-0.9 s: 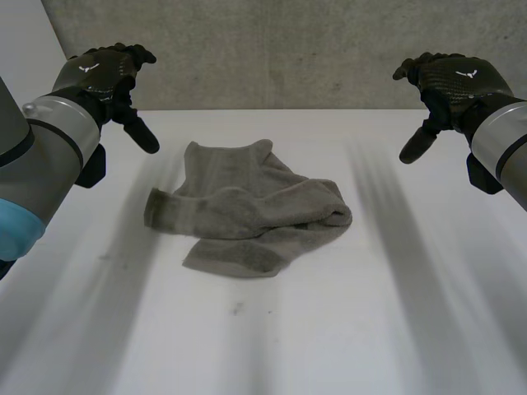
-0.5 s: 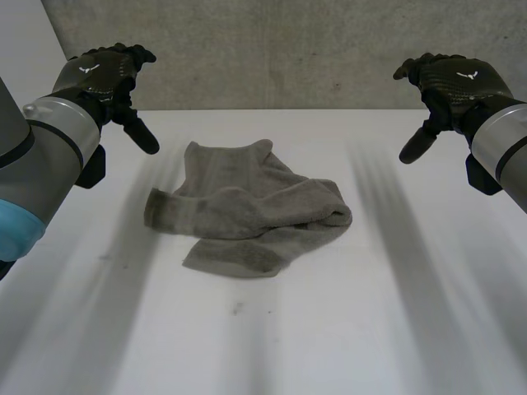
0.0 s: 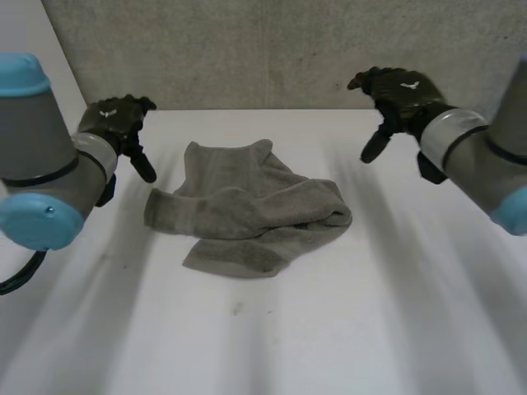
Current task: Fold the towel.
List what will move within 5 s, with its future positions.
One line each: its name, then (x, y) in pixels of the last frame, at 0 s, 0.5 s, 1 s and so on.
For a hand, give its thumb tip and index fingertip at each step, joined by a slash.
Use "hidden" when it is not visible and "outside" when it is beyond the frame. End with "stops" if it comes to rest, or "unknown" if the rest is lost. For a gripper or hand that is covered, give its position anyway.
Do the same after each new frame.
gray towel: (248, 208) (248, 208) (256, 109) (274, 154) (277, 216) (264, 225) (259, 229) (259, 228) (261, 228) (267, 228) (280, 225)
left hand: (152, 180)/(155, 107) (167, 227)/(181, 173) outside (148, 189)/(158, 171) (128, 197)/(139, 180) (94, 210)/(106, 195) (81, 217)/(93, 203) (81, 220)/(94, 207) (84, 225)/(96, 213) (93, 236)/(106, 221) (109, 250)/(122, 228)
right hand: (365, 160)/(349, 87) (330, 216)/(312, 164) outside (351, 281)/(321, 251) (356, 260)/(326, 229) (364, 224)/(335, 191) (367, 221)/(341, 193) (374, 230)/(352, 211) (391, 232)/(372, 218) (413, 242)/(393, 222) (437, 239)/(417, 216)

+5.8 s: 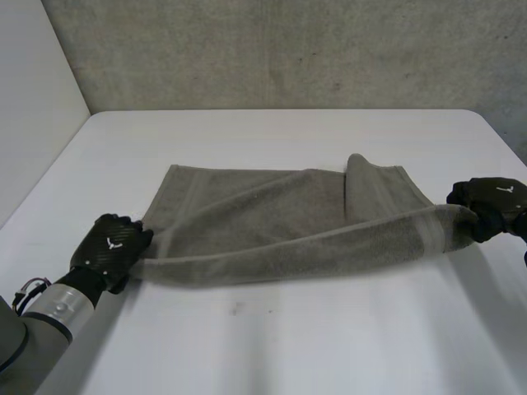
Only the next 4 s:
gray towel: (299, 221) (308, 192) (317, 163) (278, 143) (281, 29) (275, 118) (282, 212) (288, 219) (290, 202)
left hand: (133, 272)/(149, 239) (109, 220)/(127, 192) (85, 169)/(105, 144) (66, 44)/(72, 29) outside (137, 216)/(147, 204) (116, 234)/(126, 223) (124, 213)/(136, 197) (153, 171)/(167, 145)
right hand: (477, 235)/(455, 207) (501, 169)/(487, 142) (525, 103)/(520, 77) outside outside (417, 201)/(404, 187) (456, 240)/(438, 227) (461, 235)/(443, 216) (434, 192)/(420, 167)

